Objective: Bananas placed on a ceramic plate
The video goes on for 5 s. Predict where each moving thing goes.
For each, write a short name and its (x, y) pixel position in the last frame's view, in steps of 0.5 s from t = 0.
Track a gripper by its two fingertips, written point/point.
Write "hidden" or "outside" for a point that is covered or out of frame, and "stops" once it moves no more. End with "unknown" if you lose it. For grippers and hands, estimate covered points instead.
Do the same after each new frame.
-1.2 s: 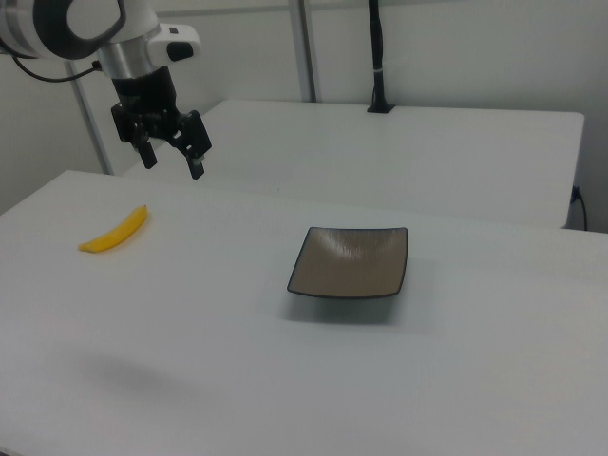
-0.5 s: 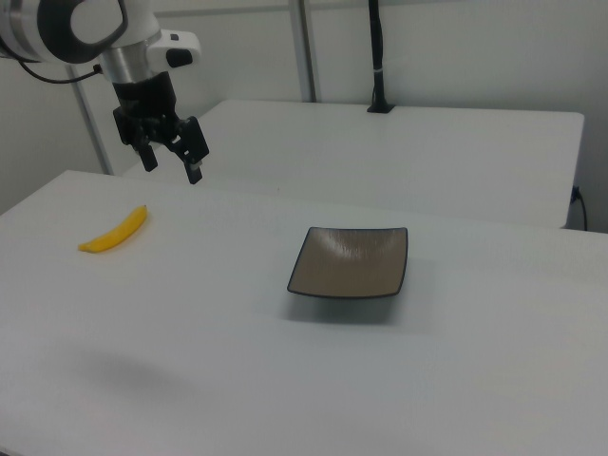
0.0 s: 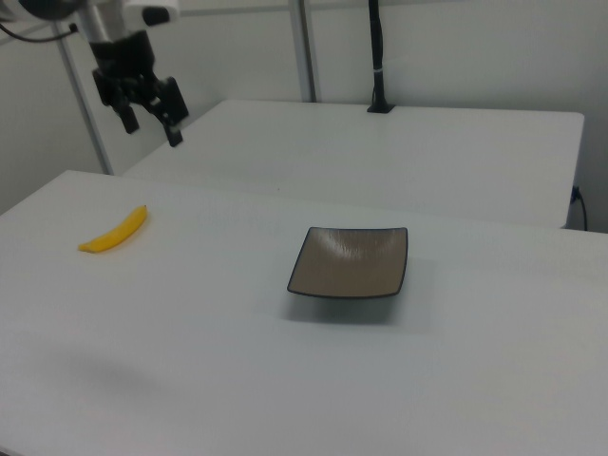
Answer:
yellow banana: (119, 233) (119, 233) (119, 233) (119, 233) (119, 233) (119, 233) (119, 232) (120, 232) (121, 231) (110, 162) (114, 131)
gripper: (177, 144)/(137, 133) (133, 145)/(101, 133) (118, 178)/(94, 164) (133, 205)/(111, 189) (139, 212)/(115, 197) (134, 236)/(111, 223) (137, 238)/(116, 226) (130, 237)/(119, 231) (129, 234)/(121, 229) (116, 158)/(107, 154) (128, 123)/(114, 121)

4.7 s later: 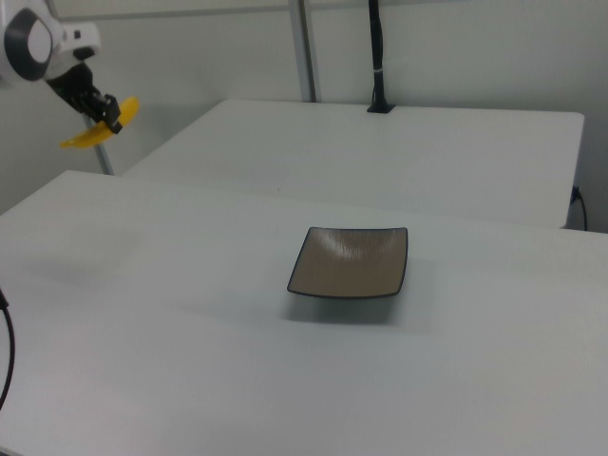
yellow banana: (105, 127) (123, 135) (173, 160) (251, 200) (330, 240) (353, 254) (357, 260) (361, 266) (353, 265) stops
gripper: (119, 131)/(108, 127) (143, 129)/(126, 129) (204, 151)/(186, 152) (331, 194)/(313, 195) (366, 231)/(349, 231) (371, 253)/(354, 253) (371, 259)/(355, 259) (374, 259)/(351, 259) (386, 239)/(341, 239) (345, 190)/(296, 185) (218, 160)/(164, 152)

